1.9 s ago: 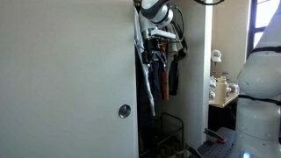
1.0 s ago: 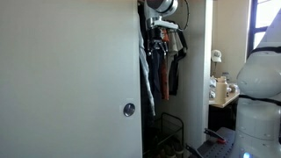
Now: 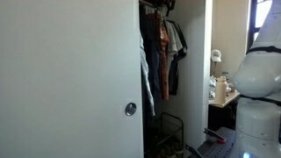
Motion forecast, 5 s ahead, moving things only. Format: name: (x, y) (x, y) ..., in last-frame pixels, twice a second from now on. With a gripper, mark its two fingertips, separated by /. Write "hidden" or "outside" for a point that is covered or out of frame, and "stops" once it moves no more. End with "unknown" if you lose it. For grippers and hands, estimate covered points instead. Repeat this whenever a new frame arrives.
gripper: (166, 16)/(156, 14) (163, 15)/(153, 14) (161, 15)/(153, 14) (157, 19)/(154, 19) (155, 20)/(154, 20) (154, 18)/(154, 18) (152, 17)/(152, 17) (151, 17)/(150, 17) (150, 18)/(149, 18) stops

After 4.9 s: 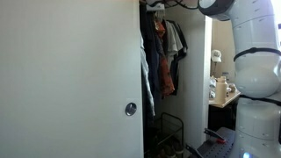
orange floral shirt on hanger: (162, 52) (162, 51) (162, 51) (162, 50) (162, 50) (163, 49) (165, 47) (167, 47) (170, 49) (173, 53) (177, 57)
gripper: (148, 18)/(147, 18) (148, 16)/(147, 16) (148, 14)/(147, 14) (147, 13)/(147, 13) (149, 13)/(149, 13) (153, 11)/(152, 11) (158, 9)/(157, 9) (163, 10)/(162, 9) (170, 11)/(169, 11) (177, 12)/(176, 12) (181, 11)/(180, 11)

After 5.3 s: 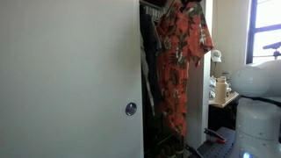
orange floral shirt on hanger: (179, 61) (179, 63) (180, 65) (182, 65) (187, 65) (194, 66) (196, 64) (193, 59) (188, 55) (180, 52) (176, 52)
gripper: (182, 11)/(181, 11) (181, 14)/(180, 14) (181, 14)/(180, 14) (181, 12)/(180, 12) (187, 4)/(186, 4) outside outside outside outside outside outside

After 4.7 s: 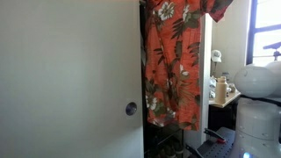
orange floral shirt on hanger: (176, 50) (175, 53) (168, 52) (168, 50) (170, 48) (169, 47) (161, 46) (156, 46) (153, 47) (151, 49) (150, 50)
gripper: outside outside outside outside outside outside outside outside (149, 0)/(148, 1) (142, 4)/(141, 4) (137, 5)/(137, 5)

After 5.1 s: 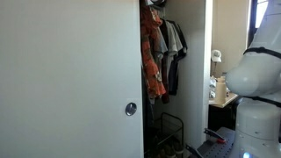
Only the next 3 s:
gripper: (137, 5)/(136, 5) (136, 6)/(135, 7) (134, 10)/(133, 10) (133, 10)/(133, 10) (137, 2)/(131, 4) outside outside

